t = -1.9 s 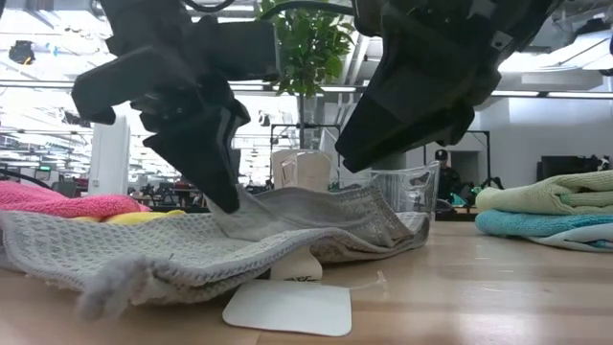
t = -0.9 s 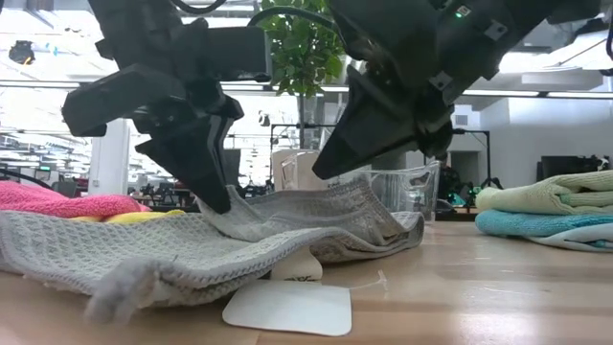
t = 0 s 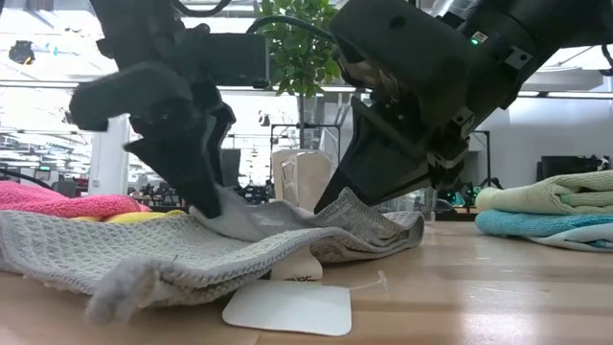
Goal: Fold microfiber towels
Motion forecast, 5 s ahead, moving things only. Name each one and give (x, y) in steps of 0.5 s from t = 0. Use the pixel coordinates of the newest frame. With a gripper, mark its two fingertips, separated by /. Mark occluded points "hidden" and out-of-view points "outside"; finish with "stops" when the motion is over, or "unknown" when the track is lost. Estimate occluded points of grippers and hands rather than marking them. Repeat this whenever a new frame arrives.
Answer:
gray waffle-weave towel: (203, 248) (203, 247) (203, 247) (203, 248) (202, 248) (201, 249) (202, 249) (207, 247) (211, 245) (203, 195) (255, 198)
robot's left gripper: (223, 202)/(216, 209) (200, 174)/(188, 184) (267, 118)/(273, 111) (231, 191)/(235, 191) (202, 211)/(202, 214) (207, 178)/(206, 179) (177, 162)/(171, 162) (159, 170)/(152, 171) (155, 175)/(147, 176) (144, 178)/(135, 178) (147, 134)/(138, 135)
robot's right gripper: (319, 214)/(321, 215) (321, 218)/(323, 218) (326, 219)/(328, 220) (332, 221)/(334, 222) (331, 219)/(334, 220) (260, 0)/(261, 26) (43, 170)/(117, 165) (185, 321)/(207, 274) (226, 276)/(228, 274) (238, 125)/(238, 126) (305, 141)/(306, 142)

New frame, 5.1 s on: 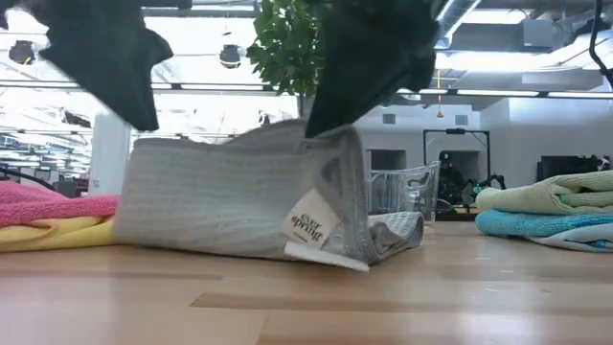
gray waffle-weave towel: (262, 198) (310, 191) (341, 200) (345, 210) (346, 216) (347, 218) (347, 218) (340, 220) (332, 221) stops
robot's left gripper: (152, 127)/(144, 127) (193, 86)/(189, 81) (220, 73)/(218, 66) (228, 76)/(226, 68) (233, 74)/(233, 66) (273, 21)/outside (308, 121)/(314, 104) (291, 190)/(299, 182) (271, 207)/(280, 204) (254, 222)/(264, 219) (275, 192)/(284, 185)
robot's right gripper: (314, 140)/(314, 140) (366, 149)/(367, 149) (372, 150)/(373, 150) (360, 178)/(363, 177) (356, 183)/(364, 180) (364, 90)/(377, 100) (421, 132)/(425, 144) (419, 221)/(423, 224) (404, 191)/(408, 195) (403, 179)/(406, 182) (399, 234)/(403, 234)

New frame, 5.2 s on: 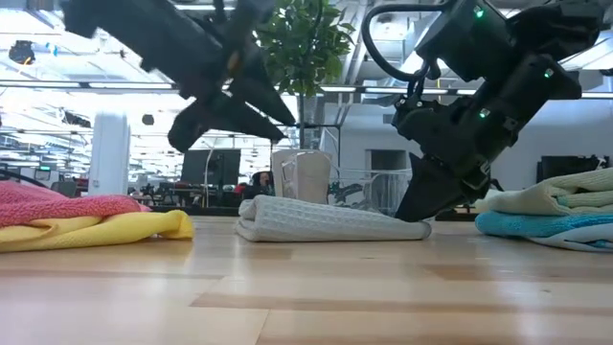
robot's left gripper: (283, 135)/(293, 124) (278, 228)/(279, 227) (271, 228)/(271, 228) (252, 189)/(275, 174) (206, 213)/(253, 190) (216, 246)/(264, 223) (223, 245)/(250, 233) (251, 234)/(253, 233) (250, 233)/(254, 231) (255, 231)/(258, 229) (259, 228)/(263, 226)
robot's right gripper: (396, 231)/(400, 232) (395, 230)/(398, 231) (402, 167)/(408, 174) (407, 196)/(424, 211) (393, 177)/(410, 191) (393, 210)/(412, 218) (379, 232)/(398, 238) (379, 236)/(381, 237) (388, 178)/(401, 188) (372, 220)/(398, 232) (376, 239)/(389, 243)

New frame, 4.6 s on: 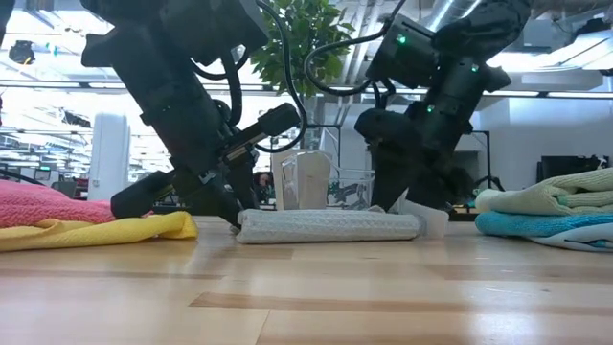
gray waffle-weave towel: (331, 225) (335, 224) (409, 175) (483, 125) (557, 102) (577, 145) (561, 165) (557, 170) (556, 173) stops
robot's left gripper: (256, 230)/(259, 228) (261, 227)/(264, 226) (297, 208)/(298, 208) (402, 82)/(402, 82) (554, 76)/(554, 75) (587, 111)/(588, 110) (584, 117)/(586, 110) outside (584, 88)/(605, 51) (466, 81)/(495, 57) (445, 91)/(477, 69)
robot's right gripper: (372, 221)/(398, 233) (378, 240)/(384, 242) (397, 195)/(398, 196) (472, 143)/(473, 144) (544, 126)/(544, 126) (548, 154)/(547, 154) (530, 164)/(528, 163) (526, 164)/(521, 163) (519, 140)/(515, 139) (606, 95)/(580, 121) outside/(590, 148)

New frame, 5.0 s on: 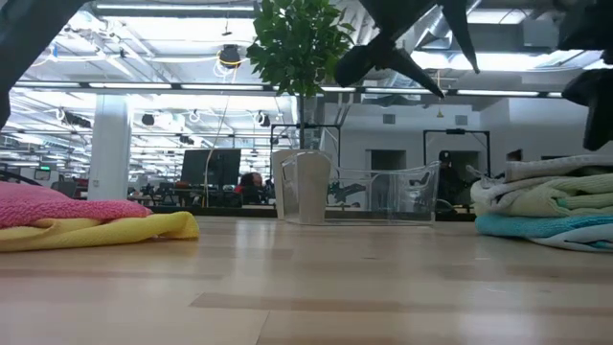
robot's left gripper: (445, 91)/(477, 69) (430, 112)/(461, 94) (425, 133)/(459, 116) (426, 133)/(460, 115) (437, 122)/(472, 101) (196, 5)/outside outside outside outside outside outside
robot's right gripper: outside/(590, 148) (605, 158)/(579, 159) outside/(588, 174) outside/(607, 191) outside/(585, 141) (556, 40)/(524, 74) outside/(445, 27) outside/(440, 34) (442, 5)/(433, 43) stops

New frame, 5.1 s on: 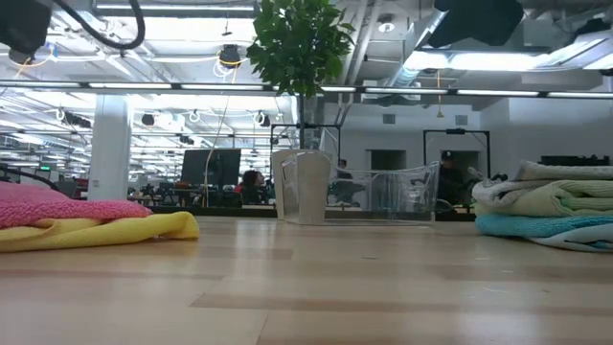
pink microfiber towel: (53, 206) (53, 206) (53, 206) (53, 206) (52, 205) (50, 204) (70, 196) (103, 184) (156, 179) (165, 182) (165, 182)
robot's left gripper: outside outside outside outside outside outside outside (185, 52)/(186, 52) (264, 65)/(264, 65) (269, 74)/(269, 74) (269, 75)/(269, 75)
robot's right gripper: (439, 9)/(432, 46) (443, 6)/(435, 45) (443, 6)/(435, 45) (443, 6)/(435, 45) (444, 8)/(436, 46) (445, 8)/(436, 47) (442, 5)/(434, 44) outside (367, 43)/(376, 80) (266, 164)/(302, 190) (233, 201)/(273, 219)

